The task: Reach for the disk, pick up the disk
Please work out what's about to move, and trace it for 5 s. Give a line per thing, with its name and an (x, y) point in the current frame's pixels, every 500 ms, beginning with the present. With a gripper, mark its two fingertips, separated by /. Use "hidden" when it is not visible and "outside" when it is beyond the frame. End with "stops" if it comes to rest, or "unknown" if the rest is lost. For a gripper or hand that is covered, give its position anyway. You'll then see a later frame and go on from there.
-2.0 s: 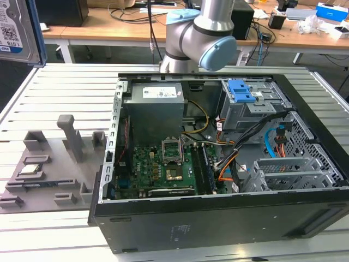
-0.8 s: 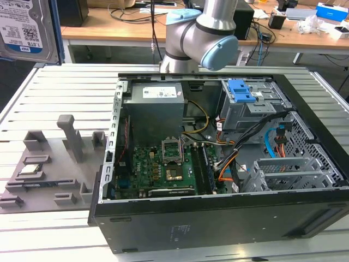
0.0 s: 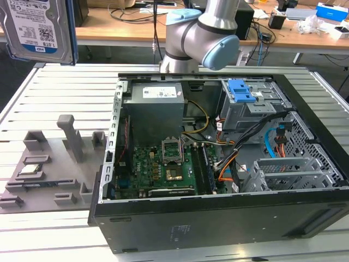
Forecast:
hard disk in blue caddy: (32, 8) (43, 8) (54, 8) (68, 8) (76, 9) (85, 9) (95, 9) (104, 9) (112, 9) (119, 9) (127, 9)
gripper: outside outside outside outside/(52, 0) outside/(63, 1) outside/(73, 1) outside/(83, 1) outside/(92, 2) outside/(103, 2) outside/(110, 2) outside/(117, 2)

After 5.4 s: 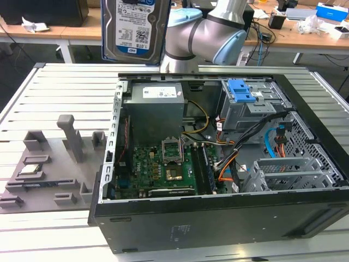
hard disk in blue caddy: (133, 9) (142, 9) (150, 10) (156, 10) (157, 10) (159, 11) (160, 13) (160, 15) (161, 19) (161, 24) (161, 27)
gripper: outside/(124, 3) outside/(132, 3) outside/(141, 3) outside/(151, 4) outside/(152, 4) outside/(152, 4) (152, 1)/(152, 6) (152, 3)/(152, 9) (152, 7)/(152, 13) (152, 10)/(152, 16) (152, 13)/(152, 20)

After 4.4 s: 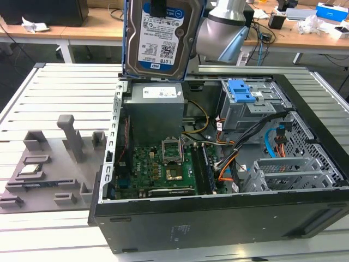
hard disk in blue caddy: (161, 23) (161, 26) (161, 29) (162, 33) (162, 37) (162, 40) (163, 43) (163, 47) (163, 53) (164, 57) (164, 66)
gripper: (152, 9)/(152, 16) (152, 12)/(152, 19) (152, 15)/(152, 23) (152, 19)/(152, 27) (152, 22)/(152, 30) (152, 25)/(152, 34) (152, 28)/(152, 37) (152, 32)/(152, 42) (152, 37)/(153, 47) (153, 41)/(153, 52) (153, 49)/(153, 61)

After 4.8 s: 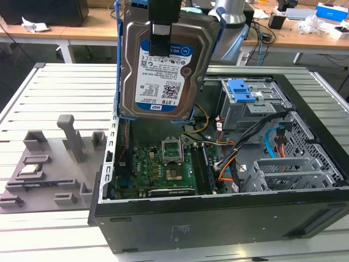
hard disk in blue caddy: (164, 60) (164, 74) (164, 87) (164, 99) (165, 104) (165, 107) (173, 108) (183, 108) (194, 109) (214, 109) (234, 109)
gripper: (153, 45)/(153, 56) (153, 58)/(153, 70) (153, 69)/(154, 83) (154, 83)/(154, 97) (155, 89)/(155, 104) (155, 93)/(155, 108) (156, 93)/(156, 108) (167, 93)/(168, 108) (186, 93)/(189, 108) (205, 93)/(210, 108) (224, 93)/(230, 108)

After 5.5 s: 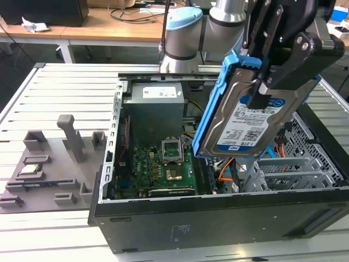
hard disk in blue caddy: (253, 109) (265, 108) (276, 108) (288, 108) (301, 108) (314, 108) (320, 110) (322, 112) (323, 113) (324, 114) (326, 115)
gripper: (244, 94)/(251, 108) (255, 94)/(263, 107) (267, 94)/(276, 107) (280, 94)/(290, 107) (292, 94)/(303, 107) (306, 94)/(317, 107) (312, 96)/(323, 109) (313, 98)/(324, 112) (314, 99)/(326, 112) (315, 100)/(327, 113) (316, 102)/(327, 116)

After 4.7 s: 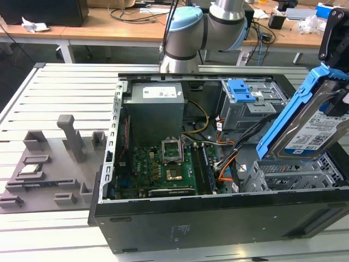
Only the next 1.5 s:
hard disk in blue caddy: (324, 115) (327, 116) (329, 117) (331, 118)
gripper: (315, 101)/(327, 115) (318, 102)/(329, 115) (320, 104)/(332, 117) (321, 107)/(332, 120)

